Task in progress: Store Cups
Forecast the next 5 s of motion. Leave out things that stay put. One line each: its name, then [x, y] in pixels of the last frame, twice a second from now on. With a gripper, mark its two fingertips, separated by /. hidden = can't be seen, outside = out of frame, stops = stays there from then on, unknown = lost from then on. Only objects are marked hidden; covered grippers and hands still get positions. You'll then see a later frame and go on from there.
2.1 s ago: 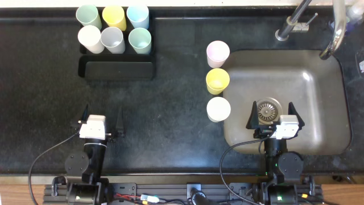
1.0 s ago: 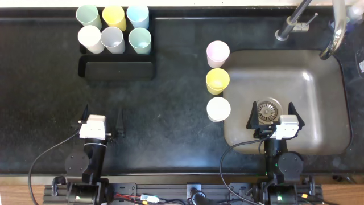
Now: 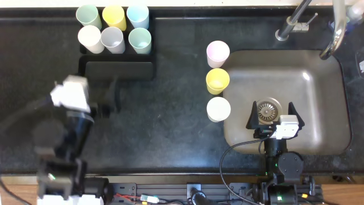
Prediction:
pink cup: [218, 54] [218, 54] [218, 54] [218, 54] [218, 54] [218, 54] [216, 54] [213, 54] [152, 29] [104, 24] [91, 43]
left gripper: [79, 74]/[116, 76] [131, 26]/[158, 38] [188, 34]/[202, 43] [201, 41]/[218, 47] [202, 45]/[218, 50] [204, 49]/[214, 53] [206, 50]/[212, 54] [205, 49]/[209, 53] [140, 28]/[144, 31] [92, 25]/[95, 27] [79, 43]/[83, 44]

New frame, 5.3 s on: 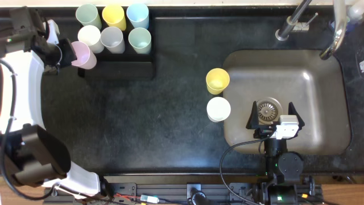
pink cup: [83, 55] [85, 57] [87, 60] [86, 62] [86, 62] [86, 62] [86, 62] [86, 62] [86, 62] [86, 62] hidden
yellow cup: [217, 81] [217, 81] [217, 81] [217, 81] [217, 81] [217, 81] [217, 81] [217, 79] [216, 76] [214, 76] [156, 47]
left gripper: [72, 55]/[76, 55] [74, 56]/[78, 56] [76, 58]/[80, 58] [73, 61]/[82, 61] [72, 56]/[87, 53] [132, 45]/[149, 49] [190, 58]/[205, 65] [202, 69]/[214, 76] [204, 70]/[212, 75] [205, 71]/[209, 75] [144, 45]/[148, 48]

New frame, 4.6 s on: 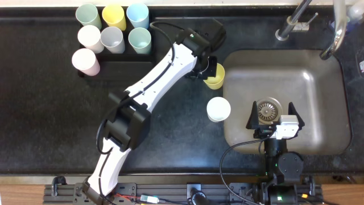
yellow cup: [213, 76] [142, 40] [106, 57] [101, 60] [108, 61] [111, 63] stops
left gripper: [205, 71]/[208, 75] [129, 39]/[133, 42] [96, 60]/[100, 62] [92, 63]/[96, 65] [98, 64]/[103, 66] [99, 65]/[107, 68] [84, 45]/[104, 47] [59, 11]/[94, 10] [58, 33]/[98, 31] [66, 76]/[102, 73] [74, 98]/[108, 95]

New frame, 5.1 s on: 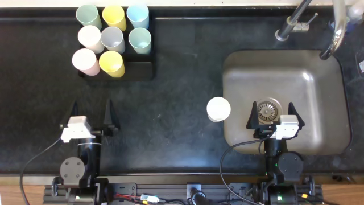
left gripper: [76, 101]/[109, 99] [78, 102]/[111, 100] [80, 104]/[113, 102] stops
right gripper: [255, 101]/[291, 102] [255, 101]/[291, 102] [255, 101]/[291, 102] [255, 101]/[291, 102] [259, 93]/[295, 95] [259, 88]/[293, 90] [243, 95]/[265, 92] [227, 102]/[237, 93] [223, 104]/[229, 96] [222, 104]/[227, 98] [221, 104]/[225, 101]

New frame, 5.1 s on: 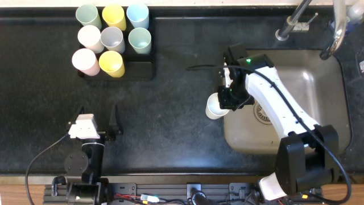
white cup: [218, 106] [187, 72] [158, 48] [146, 58] [144, 59] [144, 62] [145, 62] [142, 64] [140, 63] stops
right gripper: [221, 104]/[225, 101] [193, 72]/[196, 69] [166, 49]/[170, 46] [151, 59]/[154, 56] [148, 60]/[152, 57] [146, 62]/[150, 60] [146, 63]/[149, 60] [144, 65]/[147, 63] [142, 67]/[149, 60] [151, 64]/[160, 52] [207, 52]/[222, 35]

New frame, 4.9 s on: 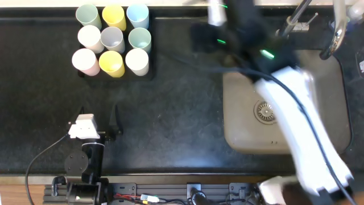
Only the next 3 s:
right gripper: [195, 44]/[202, 27] [243, 77]/[280, 62] [243, 93]/[282, 86] [244, 102]/[281, 97] [241, 104]/[276, 99] stops

